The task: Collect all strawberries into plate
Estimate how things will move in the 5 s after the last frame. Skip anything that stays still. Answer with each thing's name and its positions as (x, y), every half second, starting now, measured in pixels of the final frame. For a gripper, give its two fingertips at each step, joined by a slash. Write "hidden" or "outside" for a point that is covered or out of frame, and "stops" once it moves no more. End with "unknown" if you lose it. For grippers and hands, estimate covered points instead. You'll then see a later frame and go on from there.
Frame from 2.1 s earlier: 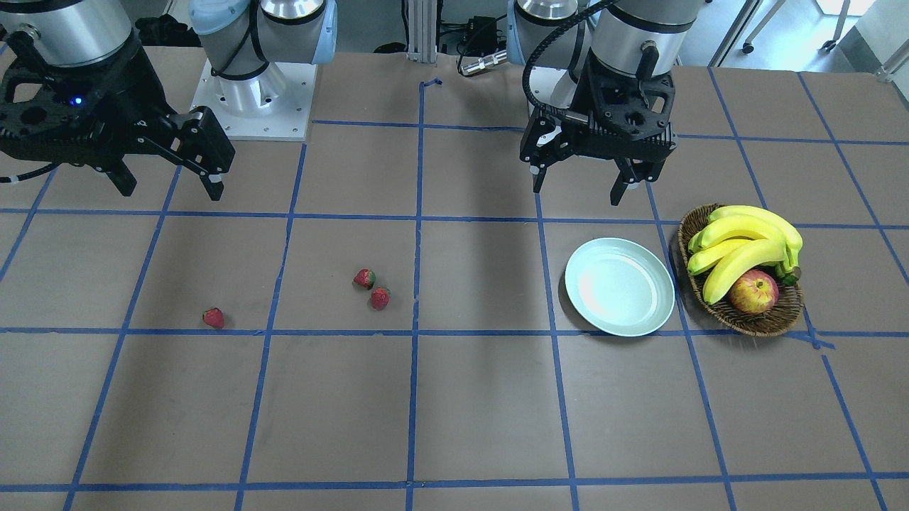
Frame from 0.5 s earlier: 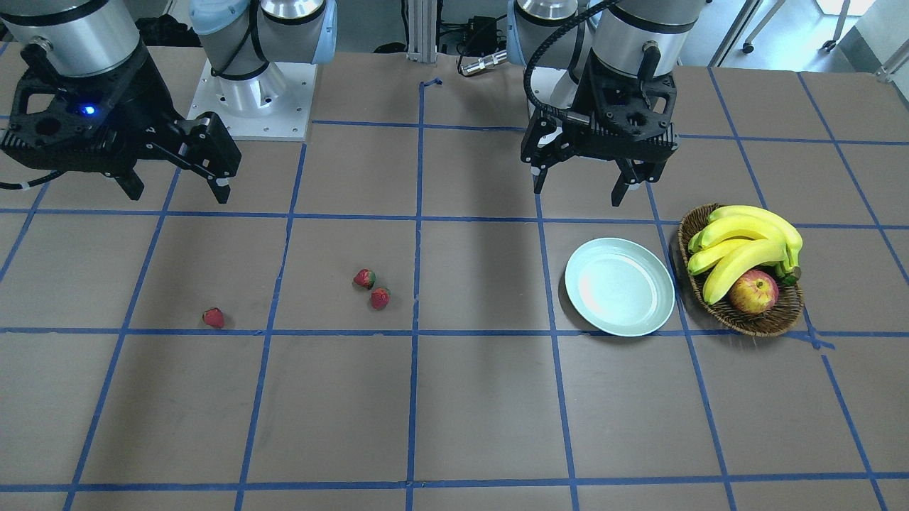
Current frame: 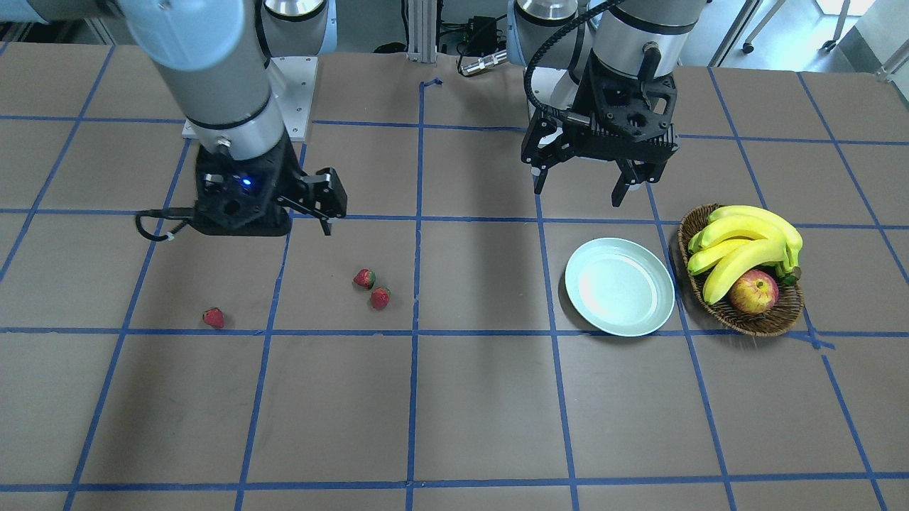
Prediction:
red strawberry: (379, 298) (379, 298) (379, 298) (379, 298) (379, 298) hidden hidden hidden hidden (456, 313) (453, 313)
robot's right gripper: (326, 229)/(257, 228) (389, 268)/(334, 271) (404, 286)/(354, 289) (404, 294)/(360, 297) (397, 292)/(367, 294) (397, 293)/(379, 294) (441, 280)/(424, 281) (473, 272)/(455, 272) (464, 273)/(415, 277) (404, 282)/(354, 285) (386, 277)/(341, 280)

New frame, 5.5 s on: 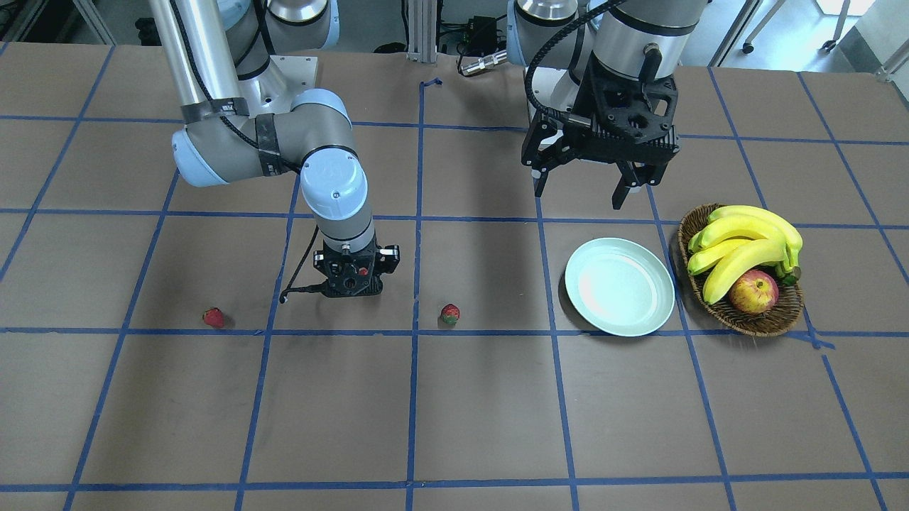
red strawberry: (364, 278) (392, 273) (420, 269) (448, 264) stops
red strawberry: (214, 318) (214, 318) (214, 318) (214, 318) (214, 318) (214, 318) (214, 318) (214, 318) (215, 318) (217, 317) (285, 305)
robot's right gripper: (377, 277)/(352, 279) (382, 280)/(361, 281) (439, 262)/(419, 262) (467, 261)/(441, 262) (452, 270)/(403, 274) (331, 309)/(277, 311) (250, 320)/(196, 329) (232, 310)/(185, 322) (233, 306)/(198, 316) (229, 309)/(204, 316) (243, 310)/(226, 313)

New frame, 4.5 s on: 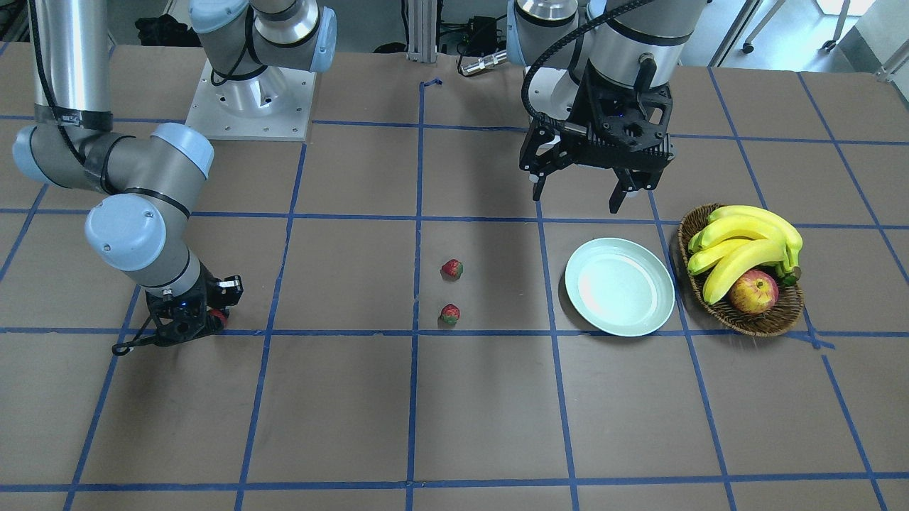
red strawberry: (217, 317) (288, 305) (356, 294) (390, 290) (424, 287) (437, 285) stops
robot's left gripper: (609, 208)/(539, 197) (608, 209)/(538, 198) (607, 212)/(538, 201) (611, 213)/(542, 203) (622, 216)/(552, 207) (618, 221)/(551, 212) (600, 243)/(536, 234) (543, 268)/(487, 259) (510, 275)/(458, 267) (493, 269)/(443, 264) (487, 270)/(440, 266)
robot's right gripper: (228, 309)/(205, 315) (247, 310)/(229, 313) (366, 288)/(350, 289) (432, 275)/(417, 276) (446, 274)/(424, 275) (454, 279)/(410, 282) (393, 263)/(335, 264) (297, 220)/(227, 220) (281, 196)/(207, 196) stops

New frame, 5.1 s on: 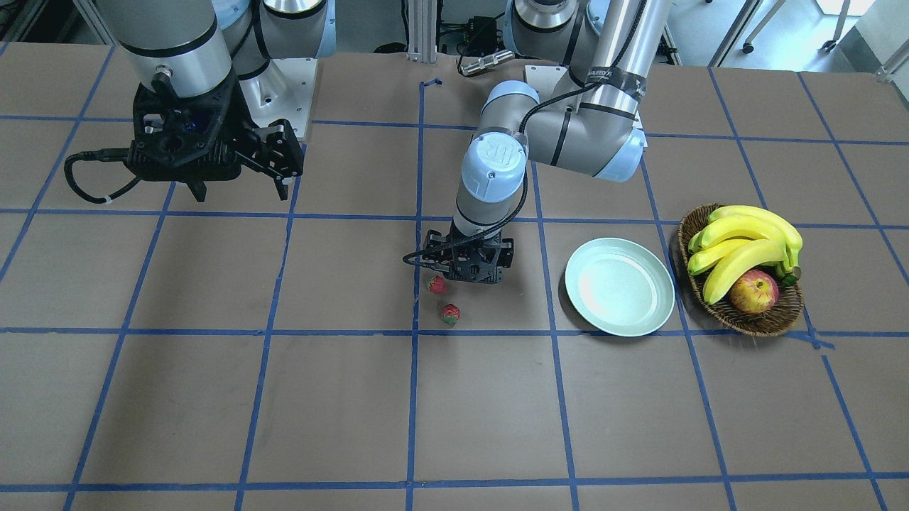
red strawberry: hidden hidden hidden hidden hidden (582, 298) (595, 296) (609, 295) (618, 294) stops
robot's left gripper: (486, 271)/(439, 267) (474, 272)/(432, 267) (446, 265)/(429, 264) (452, 273)/(435, 272) (515, 290)/(496, 289) (592, 302)/(573, 300) (636, 295)/(618, 293) (648, 292)/(619, 287) (637, 289)/(584, 285) (551, 274)/(499, 278) (480, 280)/(432, 288)

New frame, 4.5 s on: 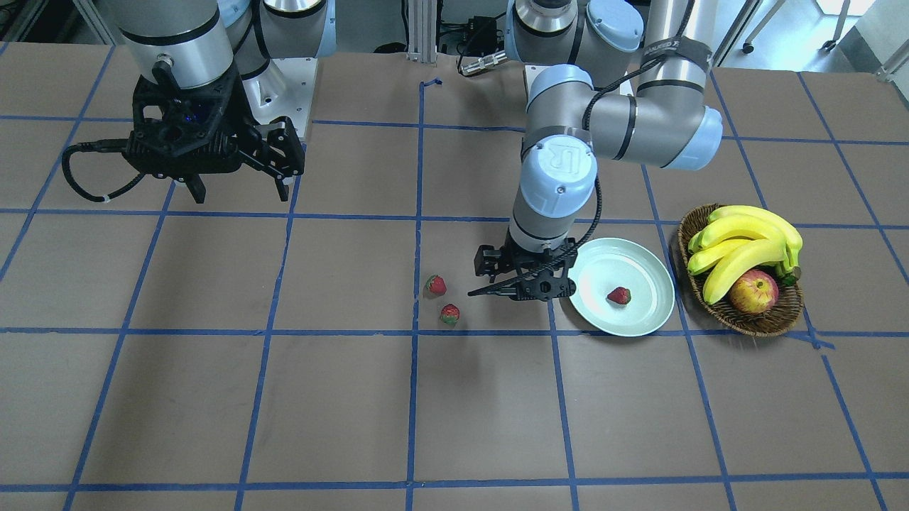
red strawberry: (436, 285) (436, 286) (436, 287) (436, 288) (440, 285) (494, 291) (560, 298) (568, 285) (576, 273) (580, 267) (583, 264)
robot's left gripper: (547, 274)/(496, 279) (477, 280)/(430, 289) (453, 283)/(409, 292) (444, 286)/(416, 292) (442, 283)/(426, 286) (477, 290)/(459, 292) (580, 297)/(562, 298) (615, 285)/(598, 285) (625, 285)/(598, 284) (615, 293)/(565, 291) (529, 302)/(477, 302)

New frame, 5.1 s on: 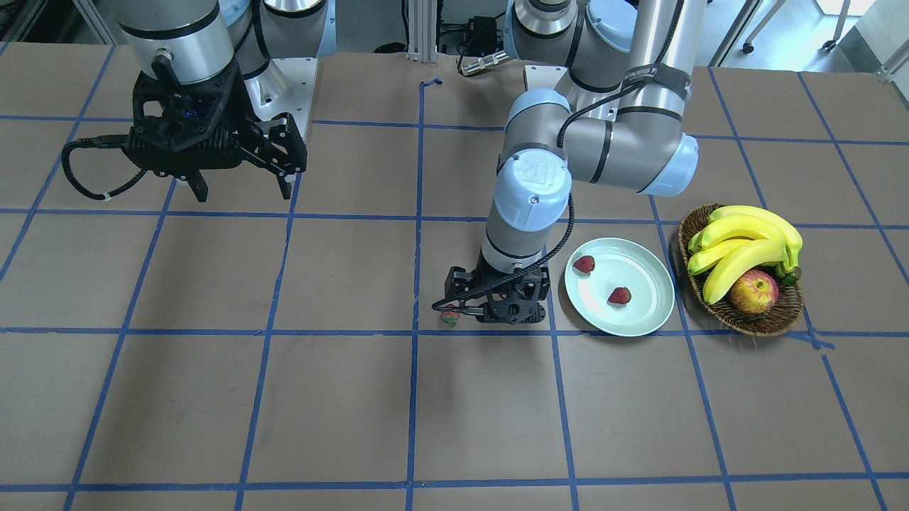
red strawberry: (450, 314) hidden hidden hidden hidden hidden (622, 281) (606, 280) (595, 281) (593, 285) (592, 288)
robot's left gripper: (518, 306)/(465, 306) (468, 313)/(419, 319) (463, 305)/(426, 311) (461, 313)/(446, 314) (514, 316)/(499, 317) (605, 293)/(589, 294) (630, 270)/(615, 272) (619, 273)/(594, 275) (643, 277)/(593, 280) (651, 258)/(588, 256) (647, 202)/(575, 195)

